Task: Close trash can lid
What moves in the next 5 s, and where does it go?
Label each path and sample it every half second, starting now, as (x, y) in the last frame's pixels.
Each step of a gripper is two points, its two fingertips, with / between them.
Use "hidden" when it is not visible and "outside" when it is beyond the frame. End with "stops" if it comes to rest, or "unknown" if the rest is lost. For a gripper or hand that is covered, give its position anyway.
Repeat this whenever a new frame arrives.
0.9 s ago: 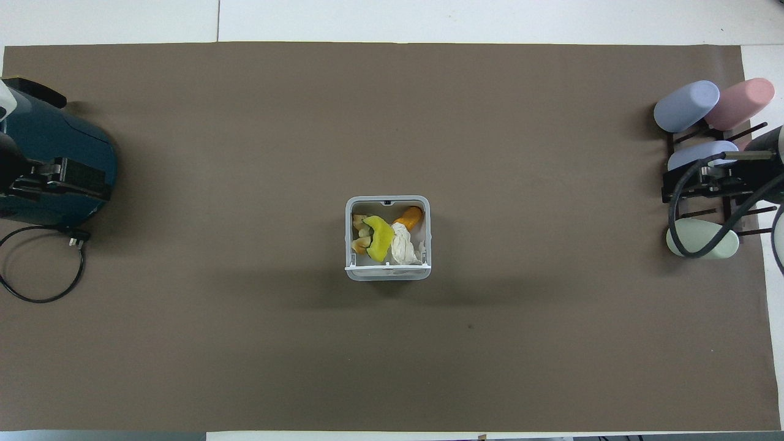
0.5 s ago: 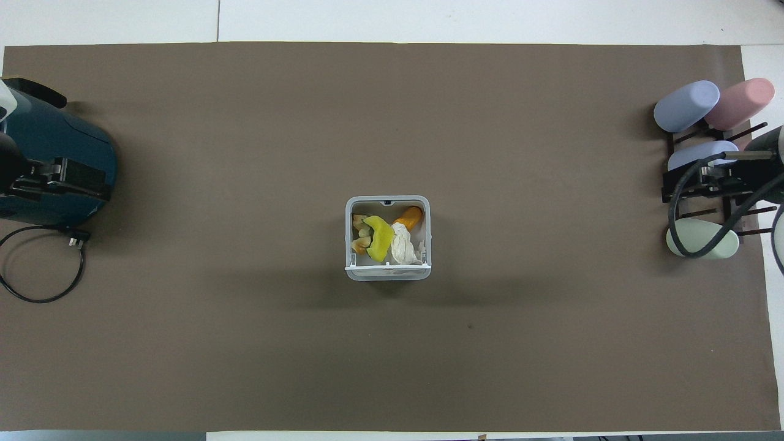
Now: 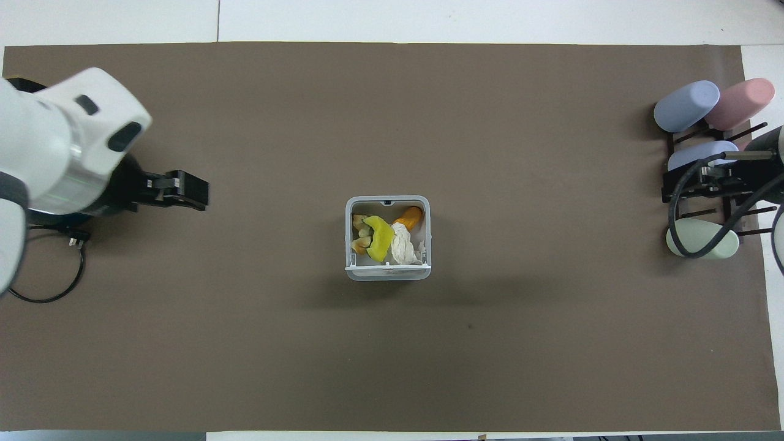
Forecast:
white trash can lid: (387, 269) (387, 269) (387, 269) (388, 250) (388, 242) stops
robot's left gripper: (203, 201)/(139, 204) (355, 297)/(347, 297) (382, 276)/(382, 276) (375, 227)/(375, 227) (377, 205)/(376, 205) (377, 200)/(376, 200) (377, 199)/(376, 200) (375, 199)/(375, 199) (265, 170)/(251, 172) (109, 181)/(49, 187) (95, 217)/(27, 218)

